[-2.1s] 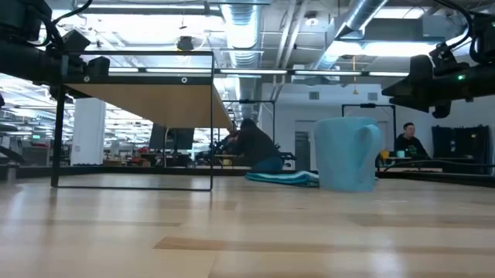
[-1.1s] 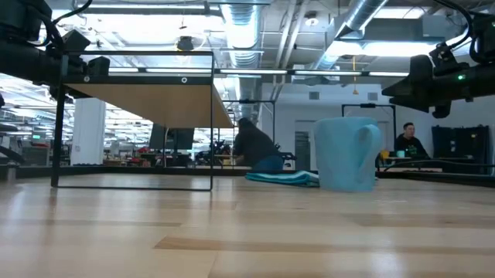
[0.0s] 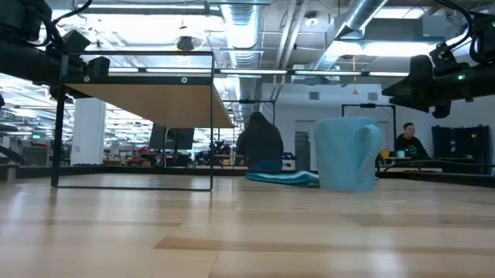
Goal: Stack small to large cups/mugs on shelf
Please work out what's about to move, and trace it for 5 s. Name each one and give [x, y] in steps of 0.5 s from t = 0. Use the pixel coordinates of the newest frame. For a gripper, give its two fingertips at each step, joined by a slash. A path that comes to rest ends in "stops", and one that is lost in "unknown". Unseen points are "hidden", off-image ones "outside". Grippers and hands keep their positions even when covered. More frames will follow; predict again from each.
robot's right gripper: [382, 94]/[390, 102] [382, 94]/[390, 102] [382, 94]/[390, 102] [382, 94]/[390, 102] [382, 93]/[390, 103] [382, 66]/[387, 74] [387, 43]/[388, 49] [453, 55]/[457, 63] [445, 22]/[454, 35] [405, 39]/[415, 50] [380, 89]/[395, 92]

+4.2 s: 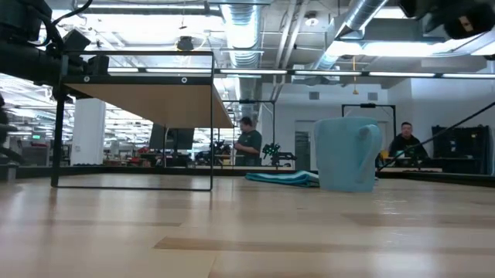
light blue mug: [348, 154] [348, 154] [348, 154] [348, 154] [348, 154] [349, 154] [350, 154] [350, 154] [341, 142] [320, 113] [285, 63]
robot's right gripper: [415, 20]/[425, 33] [397, 63]/[410, 70] [376, 104]/[392, 106] [356, 111]/[372, 114] [360, 119]/[375, 123] [364, 139]/[379, 142] [356, 140]/[367, 143] [358, 140]/[365, 142] [349, 139]/[351, 140] [320, 110]/[321, 111] [290, 58]/[290, 58]

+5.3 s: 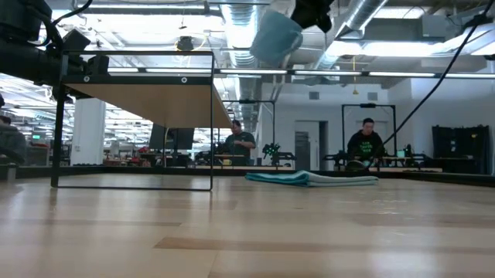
light blue mug: [276, 39] [255, 11] [217, 36] [212, 68] [227, 80] [216, 85] [214, 84] [211, 83] stops
robot's right gripper: [284, 34]/[284, 34] [267, 6]/[268, 7] [227, 32]/[228, 33] [219, 62]/[219, 62] [229, 72]/[230, 72] [219, 82]/[219, 82] [217, 81]/[217, 81] [215, 80]/[216, 81] [209, 76]/[210, 77] stops

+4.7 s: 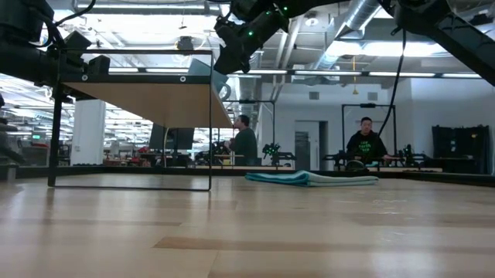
light blue mug: [207, 82] [209, 82] [210, 82] [211, 83] [209, 83] [203, 86] [203, 89] stops
robot's right gripper: [209, 76]/[210, 76] [209, 75]/[210, 75] [209, 73]/[211, 75] [208, 72]/[210, 74] [205, 69]/[207, 72] [202, 65]/[204, 67] [204, 68]/[206, 71] [205, 69]/[207, 71] [197, 62]/[200, 65] [195, 49]/[197, 52] [210, 74]/[213, 77]

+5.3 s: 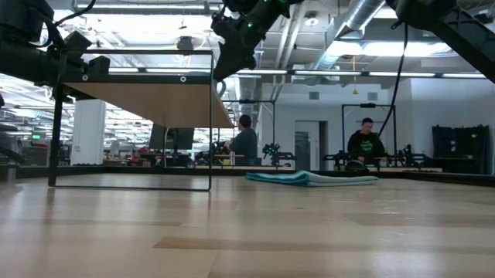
robot's right gripper: [214, 79]/[217, 80] [219, 82]/[222, 83] [221, 83]/[224, 83] [219, 82]/[222, 82] [221, 82]/[223, 82] [230, 73]/[232, 73] [276, 45]/[278, 47] [305, 10]/[307, 14] [351, 29]/[353, 35] [439, 37]/[441, 47] [464, 32]/[464, 43]

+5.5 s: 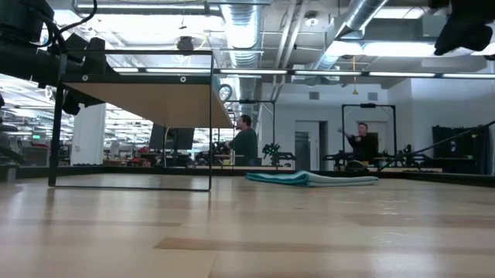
robot's left gripper: [127, 98]/[134, 88] [126, 73]/[132, 63] [112, 34]/[115, 20] [64, 23]/[74, 6] outside outside outside outside outside outside outside
robot's right gripper: [436, 49]/[436, 56] [421, 59]/[421, 67] [420, 61]/[420, 69] [417, 63]/[417, 70] [416, 64]/[417, 70] [415, 63]/[415, 69] [415, 63]/[415, 69] [417, 62]/[417, 68] stops

